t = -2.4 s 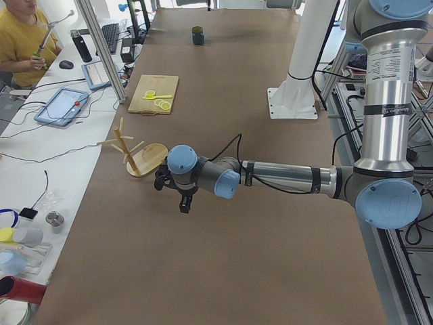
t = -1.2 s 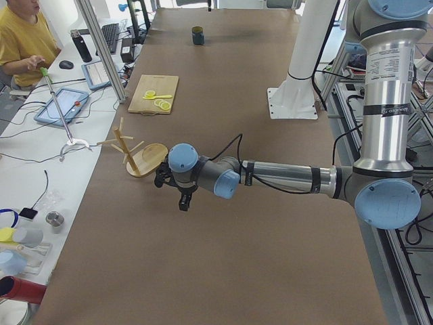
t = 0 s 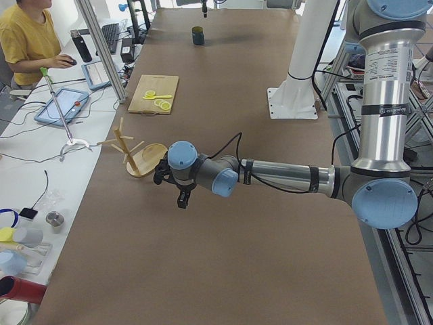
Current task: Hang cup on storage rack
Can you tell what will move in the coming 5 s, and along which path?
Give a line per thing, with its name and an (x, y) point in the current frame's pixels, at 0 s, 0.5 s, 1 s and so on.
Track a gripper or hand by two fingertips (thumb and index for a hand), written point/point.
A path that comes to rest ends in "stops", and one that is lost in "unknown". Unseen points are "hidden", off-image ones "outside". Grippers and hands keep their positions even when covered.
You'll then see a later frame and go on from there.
dark teal cup: (198, 36) (198, 36) (198, 36) (198, 40) (198, 47) (198, 55) (205, 68) (212, 80) (220, 93) stops
robot's left gripper: (185, 203)/(192, 183) (186, 204)/(192, 184) (186, 204)/(192, 184) (186, 204)/(192, 183) (185, 203)/(192, 183) (184, 202)/(191, 182) (184, 202)/(191, 181) (184, 202)/(191, 182) (185, 201)/(192, 181) (185, 188)/(195, 170) (190, 154)/(203, 140)
robot's right gripper: (206, 16)/(204, 11) (199, 27)/(198, 22) (198, 31)/(197, 27) (198, 31)/(198, 31) (195, 33)/(195, 32) (200, 51)/(200, 51) (210, 72)/(211, 72) (219, 84)/(219, 83) (222, 87)/(222, 86) (214, 80)/(217, 74) (205, 65)/(208, 59)

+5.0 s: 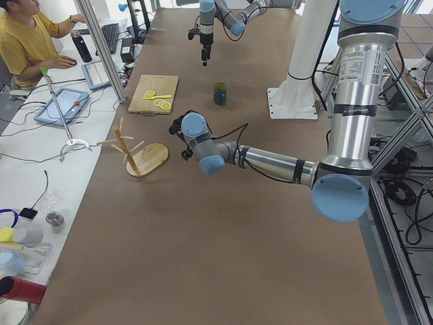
hand on the right: (81, 21)/(87, 19) (96, 26)/(104, 24) (97, 27)/(106, 25) (97, 27)/(106, 25) (97, 27)/(106, 25) (87, 32)/(93, 32) (69, 42)/(72, 45) (58, 47)/(59, 53) outside outside outside
robot's left gripper: (190, 156)/(202, 142) (202, 123)/(215, 111) (212, 102)/(225, 92) (218, 96)/(232, 90) (220, 97)/(234, 92) (219, 98)/(233, 95) (216, 99)/(229, 96) (216, 100)/(229, 97) (217, 98)/(231, 94) (218, 100)/(230, 97) (221, 101)/(228, 99)
robot's right gripper: (206, 66)/(209, 59) (200, 52)/(202, 45) (198, 37)/(199, 31) (198, 24)/(197, 18) (199, 20)/(198, 13) (200, 19)/(200, 12) stops

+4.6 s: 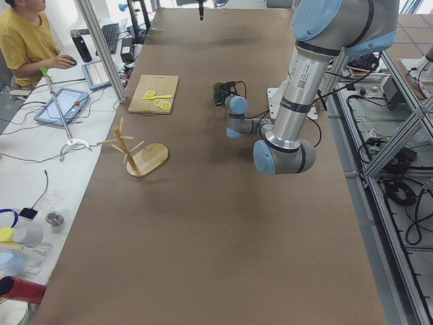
dark teal cup: (220, 93) (219, 93) (206, 92) (192, 90) (177, 89) (157, 94) (141, 100) (133, 103) (129, 105) (125, 107) (123, 113)
robot's left gripper: (218, 100)/(230, 97) (221, 101)/(227, 99) (219, 98)/(223, 97) (206, 92)/(209, 90) (187, 95)/(188, 91) (169, 96)/(169, 92) (151, 99)/(150, 95) (142, 96)/(140, 93) (137, 100)/(133, 97) (134, 103)/(131, 101) (131, 109)/(128, 107)

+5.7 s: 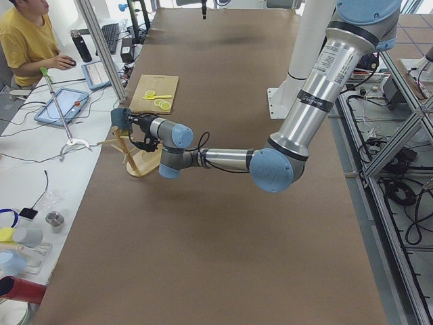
hand on the left: (68, 64)/(74, 61) (68, 64)/(73, 61) (65, 64)/(70, 60) (54, 51)/(57, 47) (43, 36)/(42, 30) (31, 20)/(26, 14) (28, 16)/(24, 9) (28, 18)/(24, 11) (28, 22)/(23, 15) (28, 27)/(23, 22) (35, 44)/(34, 41)
robot's left gripper: (129, 117)/(126, 115) (129, 119)/(126, 118) (136, 123)/(122, 118) (143, 130)/(127, 122) (141, 142)/(126, 131) (144, 166)/(134, 147) (140, 186)/(142, 162) (135, 203)/(145, 180) (137, 214)/(146, 191) (146, 229)/(153, 206) (166, 234)/(172, 211)

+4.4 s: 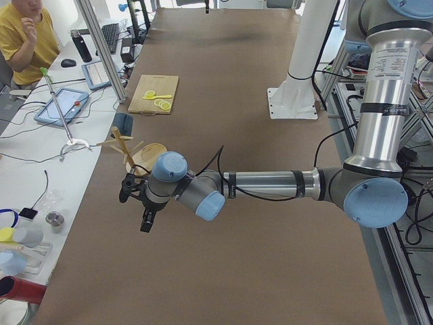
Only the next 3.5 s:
hand on the left: (27, 24)/(22, 19) (34, 41)/(33, 38) (41, 58)/(44, 58) (44, 66)/(49, 67) stops
robot's left gripper: (144, 226)/(150, 203) (163, 235)/(169, 212) (177, 228)/(181, 204) (185, 229)/(190, 206) (187, 231)/(194, 208) (184, 228)/(190, 205) (178, 224)/(183, 202) (180, 222)/(185, 199)

